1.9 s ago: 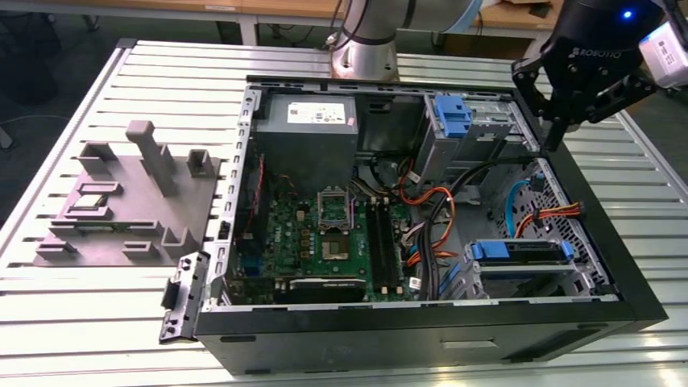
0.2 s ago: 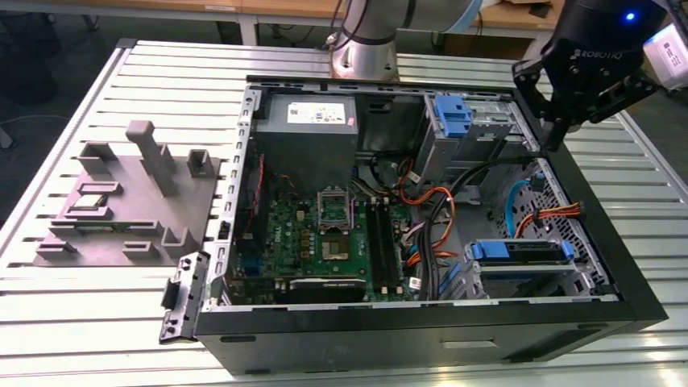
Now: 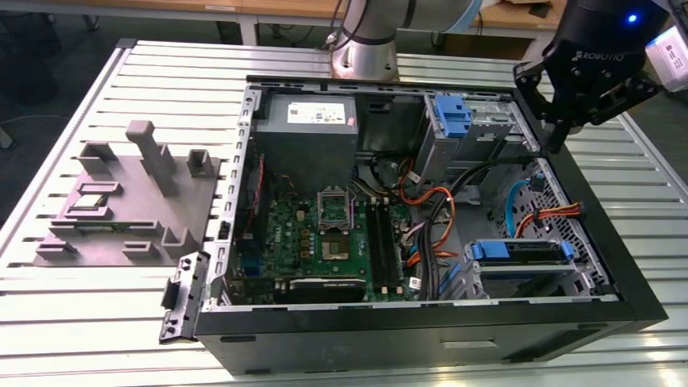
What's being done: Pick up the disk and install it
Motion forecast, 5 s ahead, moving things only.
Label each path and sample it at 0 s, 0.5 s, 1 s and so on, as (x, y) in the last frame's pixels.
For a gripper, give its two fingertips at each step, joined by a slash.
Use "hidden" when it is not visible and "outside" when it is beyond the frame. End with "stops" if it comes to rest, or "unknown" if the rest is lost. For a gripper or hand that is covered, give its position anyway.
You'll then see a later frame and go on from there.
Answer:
gripper: (551, 146)/(551, 146) (556, 151)/(556, 151) (560, 156)/(559, 156) (562, 160)/(562, 160) (565, 164)/(565, 164) (569, 166)/(569, 166) (573, 167)/(573, 167) (575, 170)/(575, 170) (577, 175)/(577, 175) (581, 180)/(581, 180) (585, 184)/(585, 184)

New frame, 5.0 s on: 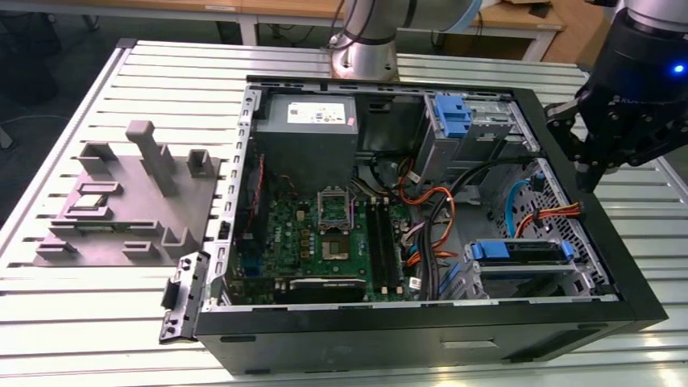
gripper: (585, 184)/(585, 184) (586, 190)/(586, 190) (587, 194)/(586, 194) (586, 197)/(586, 197) (587, 198)/(587, 198) (587, 199)/(587, 199) (588, 199)/(586, 199) (591, 199)/(583, 199) (591, 199)/(583, 199) (592, 200)/(583, 199) (600, 202)/(584, 200)

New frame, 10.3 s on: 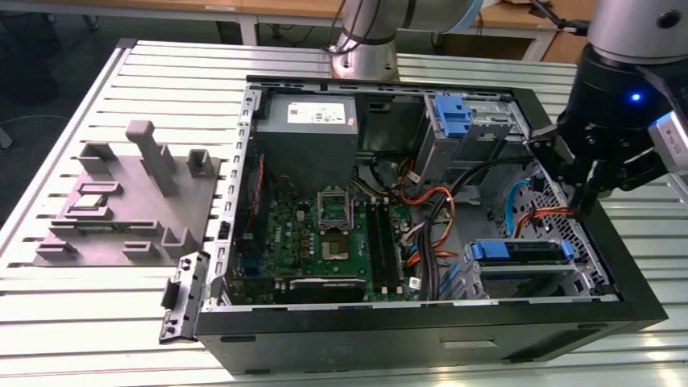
gripper: (584, 208)/(577, 207) (583, 209)/(576, 208) (582, 212)/(575, 210) (580, 215)/(573, 213) (579, 217)/(571, 215) (576, 220)/(569, 217) (575, 221)/(568, 218) stops

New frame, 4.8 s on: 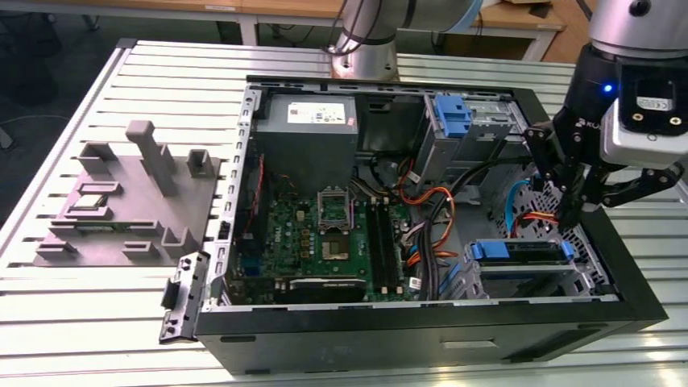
orange and red SATA power cable: (535, 218) (534, 219) (532, 219) (530, 219) (529, 219) (527, 219) stops
gripper: (572, 222)/(566, 219) (569, 224)/(562, 220) (566, 225)/(560, 221) (569, 224)/(563, 220) (566, 226)/(561, 222) (561, 227)/(556, 224) (555, 229)/(551, 225) (550, 229)/(546, 225) stops

